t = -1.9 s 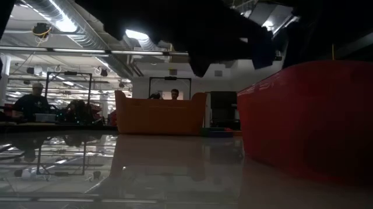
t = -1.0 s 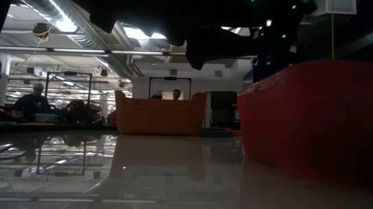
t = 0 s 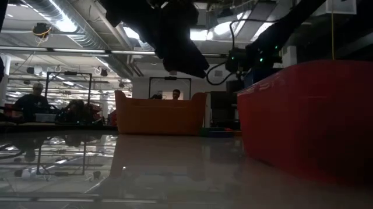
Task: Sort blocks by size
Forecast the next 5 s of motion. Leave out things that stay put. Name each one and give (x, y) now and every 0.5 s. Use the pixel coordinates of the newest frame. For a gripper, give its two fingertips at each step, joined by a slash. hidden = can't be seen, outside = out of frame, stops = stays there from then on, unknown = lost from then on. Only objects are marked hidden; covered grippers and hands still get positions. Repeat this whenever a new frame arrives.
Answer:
robot's left gripper: (205, 76)/(207, 69) (201, 80)/(203, 74) (186, 73)/(189, 67) (172, 87)/(175, 84) (177, 91)/(182, 87) (199, 112)/(204, 111) (209, 119)/(216, 121) (203, 122)/(211, 125) (212, 118)/(220, 121) (212, 90)/(219, 91) (193, 72)/(199, 70)
robot's right gripper: (247, 126)/(242, 122) (247, 137)/(242, 133) (250, 135)/(248, 134) (227, 97)/(225, 96) (192, 75)/(192, 73) (196, 83)/(198, 78) (218, 69)/(220, 63) (224, 73)/(225, 67) (224, 73)/(226, 67) (224, 98)/(226, 97) (216, 124)/(220, 122)

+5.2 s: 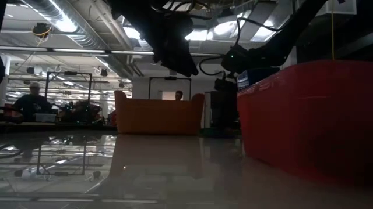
green block: (210, 132) (195, 134) (194, 134) (194, 134) (194, 134) hidden hidden hidden hidden hidden hidden
dark blue block: (222, 135) (235, 136) stops
robot's left gripper: (190, 75)/(196, 74) (182, 91)/(188, 90) (190, 117)/(188, 121) (195, 124)/(190, 130) (192, 137)/(189, 139) (186, 84)/(186, 83) (164, 74)/(169, 76) (161, 78)/(167, 79) (158, 83)/(163, 84) (154, 88)/(159, 88) (157, 85)/(160, 85)
robot's right gripper: (218, 129)/(221, 128) (211, 126)/(212, 129) (212, 94)/(213, 97) (222, 97)/(223, 100) (224, 97)/(224, 101) (224, 101)/(224, 106) (217, 97)/(218, 102) (217, 115)/(218, 117) (217, 138)/(219, 136) (186, 92)/(188, 91) (188, 80)/(193, 77)

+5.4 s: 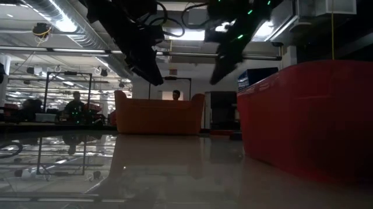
orange plastic basket: (160, 115) (160, 115) (160, 115) (160, 115) (162, 115) (164, 115) (166, 114) (169, 115) (171, 116) (167, 116) (157, 114)
robot's left gripper: (157, 85)/(162, 84) (157, 85)/(162, 84) (147, 91)/(153, 89) stops
robot's right gripper: (212, 82)/(212, 80) (247, 107)/(235, 104) (247, 130)/(236, 126) (239, 137)/(234, 135) (184, 86)/(183, 82) (187, 88)/(188, 84) (213, 98)/(214, 94) (202, 91)/(204, 89) (209, 84)/(213, 80) (208, 100)/(211, 98) (214, 104)/(219, 103)

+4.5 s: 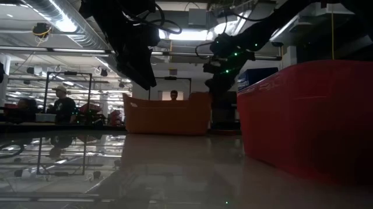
orange plastic basket: (167, 116) (157, 114) (157, 114) (156, 114) (153, 114) stops
robot's right gripper: (208, 100)/(211, 98) (214, 104)/(219, 103) (213, 110)/(220, 112) (212, 117)/(219, 118) (213, 128)/(221, 128) (215, 124)/(219, 124) (230, 90)/(234, 92) (262, 45)/(262, 52) (317, 8)/(306, 25) (321, 15)/(307, 33) (237, 68)/(237, 67)

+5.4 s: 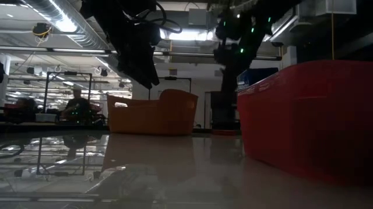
robot's left gripper: (151, 88)/(157, 85) (151, 88)/(157, 85) (151, 88)/(157, 85) (151, 88)/(157, 85) (151, 88)/(157, 85) (151, 87)/(157, 84) (151, 86)/(155, 83) (151, 86)/(155, 83) (141, 77)/(145, 73) (140, 71)/(143, 66) (137, 73)/(141, 67)
robot's right gripper: (223, 92)/(227, 93) (224, 125)/(228, 124) (227, 129)/(231, 128) (223, 126)/(227, 124) (222, 125)/(226, 124) (223, 126)/(227, 124) (223, 133)/(226, 132) (225, 134)/(228, 134) (218, 111)/(220, 112) (185, 66)/(186, 67) (196, 77)/(200, 78)

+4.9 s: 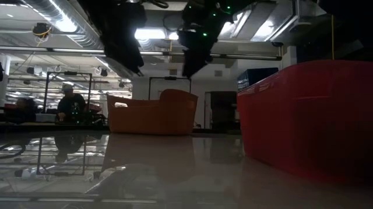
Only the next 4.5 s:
flat reddish-brown block: (237, 132) (237, 132) (237, 132) (236, 132) (235, 131) (232, 125) (205, 95) (184, 74) hidden hidden
robot's left gripper: (138, 72)/(142, 67) (137, 73)/(141, 68) (138, 72)/(141, 67) (140, 67)/(142, 63) (103, 41)/(102, 33) (94, 53)/(87, 41) (97, 64)/(90, 56) (93, 78)/(86, 71) (93, 84)/(86, 80) (99, 84)/(95, 79)
robot's right gripper: (184, 73)/(189, 75) (230, 103)/(234, 104) (240, 124)/(243, 124) (239, 129)/(242, 128) (240, 134)/(242, 133) (241, 129)/(242, 129) (225, 93)/(225, 93) (170, 66)/(171, 67) (173, 58)/(175, 59) (207, 44)/(205, 51)

